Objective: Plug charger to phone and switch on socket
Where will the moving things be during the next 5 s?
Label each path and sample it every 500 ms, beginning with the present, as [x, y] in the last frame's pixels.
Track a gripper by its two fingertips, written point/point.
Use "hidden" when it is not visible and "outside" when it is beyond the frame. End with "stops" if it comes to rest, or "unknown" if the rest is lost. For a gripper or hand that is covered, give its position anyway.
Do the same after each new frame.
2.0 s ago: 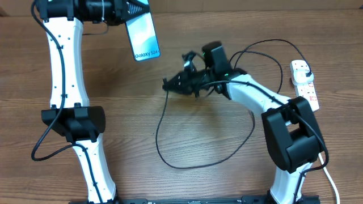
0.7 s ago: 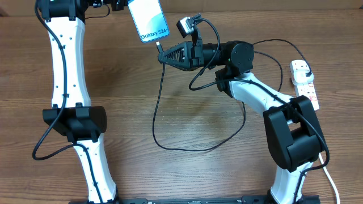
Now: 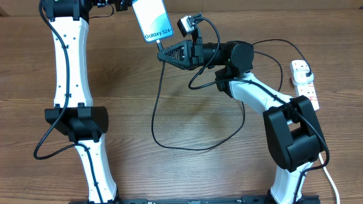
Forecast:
Galaxy smartphone with blue screen: [150, 12] [147, 12] [148, 14] [149, 15] [140, 19] [128, 31] [147, 55] [162, 75] [178, 96] stops
black charging cable: [226, 91] [226, 91] [225, 91] [225, 91] [223, 91] [219, 94] [220, 101] [225, 106] [229, 112] stops
robot's left gripper: outside outside outside outside outside [127, 7]/[127, 7] [161, 45]/[161, 45] [181, 76]/[181, 76] [182, 83]/[182, 83] stops
robot's right gripper: [160, 54]/[160, 54] [160, 53]/[160, 53] [160, 53]/[160, 53] [158, 54]/[158, 54] [162, 43]/[159, 54] [196, 73]/[208, 92] [227, 69]/[247, 85] [230, 71]/[250, 86] stops

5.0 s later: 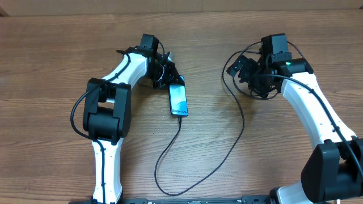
robot's left gripper: [181, 85]/[184, 84] [181, 86]/[185, 83] [176, 86]/[190, 79] [171, 88]/[190, 79] [164, 91]/[185, 82] [125, 81]/[150, 73] [104, 55]/[137, 48] stops
robot's right gripper: [230, 71]/[251, 86] [230, 71]/[251, 86] [230, 71]/[251, 86] [230, 71]/[251, 86] [230, 71]/[251, 86] [230, 73]/[251, 88] [243, 71]/[263, 88] [309, 54]/[327, 76] [304, 63]/[324, 80] [297, 66]/[316, 82] [294, 69]/[313, 84]

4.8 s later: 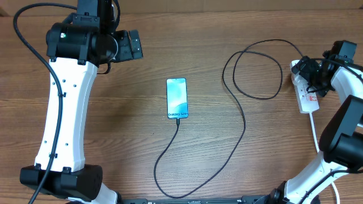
robot's left gripper: [104, 55]/[137, 48] [104, 55]/[137, 48] [104, 55]/[137, 48] [104, 55]/[137, 48] [104, 55]/[137, 48] [104, 55]/[137, 48] [104, 55]/[137, 48] [104, 55]/[137, 48] [104, 55]/[137, 48] [103, 55]/[136, 48] [86, 40]/[123, 33]
robot's right gripper: [294, 69]/[312, 85] [294, 69]/[312, 84] [293, 69]/[312, 84] [292, 67]/[309, 82] [290, 69]/[308, 84] [289, 71]/[306, 86] [307, 64]/[329, 84] [306, 70]/[327, 91] stops

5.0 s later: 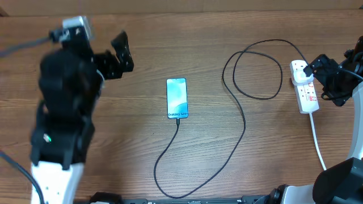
robot's left gripper: [86, 40]/[123, 33] [72, 93]/[106, 92] [79, 116]/[107, 110] [88, 123]/[117, 118] stops
robot's right gripper: [306, 70]/[327, 91] [306, 70]/[327, 91] [306, 70]/[327, 91] [306, 70]/[327, 91] [306, 70]/[327, 91] [306, 70]/[327, 91] [306, 70]/[327, 91] [307, 69]/[328, 90] [305, 54]/[329, 72] [278, 81]/[307, 88] [271, 105]/[300, 108]

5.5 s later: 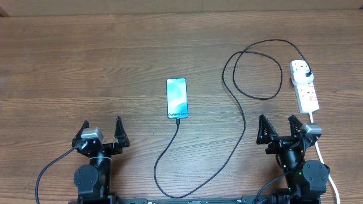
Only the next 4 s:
robot's right gripper: [263, 116]/[290, 116] [260, 119]/[285, 120] [260, 119]/[285, 120] [260, 119]/[285, 120] [259, 119]/[285, 120] [268, 111]/[296, 111] [267, 111]/[294, 112] [265, 112]/[292, 114] [265, 112]/[292, 114]

